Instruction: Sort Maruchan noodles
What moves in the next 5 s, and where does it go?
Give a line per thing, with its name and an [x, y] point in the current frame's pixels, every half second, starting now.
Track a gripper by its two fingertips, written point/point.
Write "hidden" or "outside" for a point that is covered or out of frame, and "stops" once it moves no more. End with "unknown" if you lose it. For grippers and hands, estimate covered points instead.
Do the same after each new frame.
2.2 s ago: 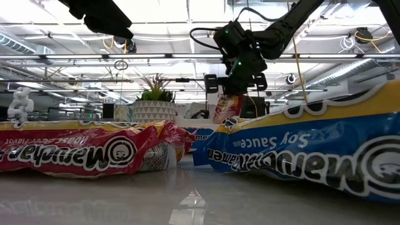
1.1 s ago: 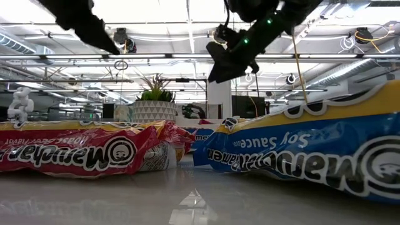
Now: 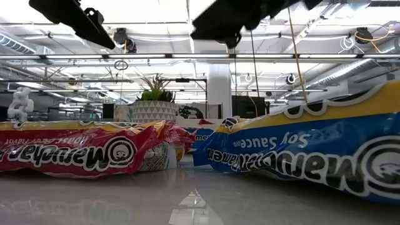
red Maruchan roast beef ramen packet: [88, 149] [88, 149] [88, 149] [88, 149] [88, 149] [87, 149] [85, 149] [83, 149] [81, 149] [78, 149] [69, 143]
robot's left gripper: [116, 48]/[100, 35] [116, 46]/[101, 32] [104, 38]/[79, 19] [79, 43]/[40, 23] [52, 54]/[6, 31] [54, 54]/[11, 33] [55, 56]/[28, 30] [61, 55]/[44, 26] [54, 65]/[31, 38] [56, 65]/[34, 39] [59, 66]/[39, 42]
robot's right gripper: [195, 23]/[193, 35] outside/[200, 18] [151, 48]/[162, 64] [183, 79]/[191, 87] [191, 115]/[195, 120] [192, 117]/[197, 127] [204, 136]/[210, 149] [210, 130]/[215, 147] [197, 125]/[208, 148] [181, 115]/[192, 137] [166, 162]/[173, 175]

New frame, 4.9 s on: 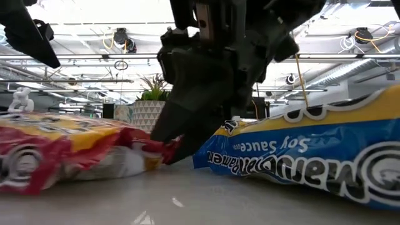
red Maruchan roast beef ramen packet: [69, 151] [68, 113] [70, 128] [123, 55] [134, 50] [144, 16] [147, 2] [143, 1] [141, 1] hidden hidden
robot's left gripper: [59, 66]/[40, 42] [59, 66]/[39, 42] [60, 65]/[39, 42] [66, 62]/[47, 38] [90, 18]/outside [107, 47]/[83, 19] [108, 34]/outside [122, 5]/outside outside outside outside
robot's right gripper: [168, 156]/[177, 171] [168, 165]/[168, 166] [156, 82]/[156, 82] outside outside outside outside outside outside outside outside

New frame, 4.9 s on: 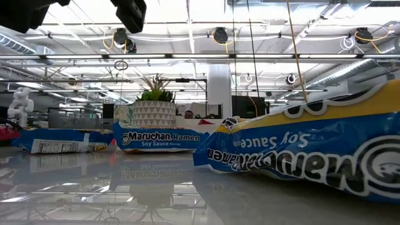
red Maruchan roast beef ramen packet: hidden hidden hidden hidden hidden hidden hidden hidden hidden [193, 29] [211, 35]
robot's left gripper: outside outside outside outside outside outside outside outside outside [129, 10]/outside [131, 6]/outside
robot's right gripper: outside outside outside outside outside outside outside outside outside [194, 19]/[197, 21] [210, 29]/[213, 30]

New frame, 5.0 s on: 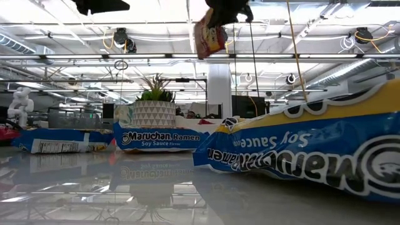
red Maruchan roast beef ramen packet: [211, 35] [223, 74] [224, 96] [224, 97] [224, 98] [225, 99] [229, 104] [233, 109] [236, 113] stops
robot's left gripper: [131, 6]/outside [131, 4]/outside [131, 4]/outside outside outside outside outside outside outside [134, 0]/outside [136, 11]/[140, 2]
robot's right gripper: [210, 29]/[213, 30] [222, 68]/[225, 68] [223, 87]/[226, 87] [232, 91]/[235, 92] [221, 82]/[224, 82] [230, 89]/[233, 89] [234, 92]/[237, 93] [236, 93]/[239, 94] [237, 97]/[244, 97] [225, 88]/[236, 89] [196, 76]/[206, 76]

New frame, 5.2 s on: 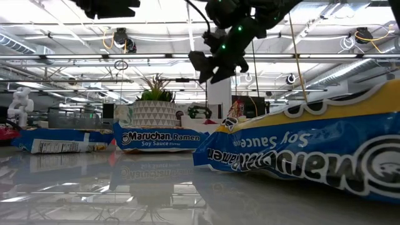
red Maruchan ramen packet: [216, 126] [216, 126] [216, 126] hidden hidden [212, 121] [212, 116] [217, 115] [222, 117] stops
robot's left gripper: [136, 15]/[141, 6] [136, 23]/[142, 14] [136, 25]/[141, 18] [135, 29]/[140, 21] [134, 29]/[140, 22] [134, 31]/[139, 24] [134, 32]/[139, 24] [134, 32]/[139, 24] [133, 34]/[138, 26] [133, 36]/[137, 29] [130, 42]/[129, 30]
robot's right gripper: [201, 83]/[211, 83] [202, 98]/[210, 95] [204, 112]/[211, 108] [205, 122]/[211, 116] [209, 122]/[210, 121] [214, 108]/[214, 108] [224, 98]/[224, 98] [235, 97]/[235, 97] [239, 98]/[243, 94] [238, 77]/[244, 73] [222, 49]/[227, 49]

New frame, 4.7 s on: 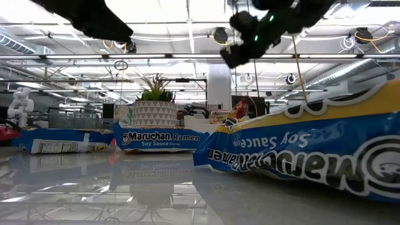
red Maruchan ramen packet: [4, 134] [4, 134] [4, 134] [4, 134] [4, 134] [4, 134] [4, 136] [3, 139] [2, 138] [2, 97] [40, 77]
robot's left gripper: [131, 41]/[133, 34] [126, 36]/[121, 17] [105, 46]/[89, 9] [72, 29]/outside [37, 44]/outside [17, 110]/outside [21, 129]/[21, 122] [9, 159]/[2, 165] [1, 163]/outside [15, 116]/[15, 116] [87, 29]/[87, 29]
robot's right gripper: [232, 61]/[238, 58] [224, 49]/[229, 52] [228, 34]/[232, 40] [237, 11]/[241, 23] [227, 27]/[232, 39] [232, 14]/[236, 31] outside/[258, 2] outside outside outside outside

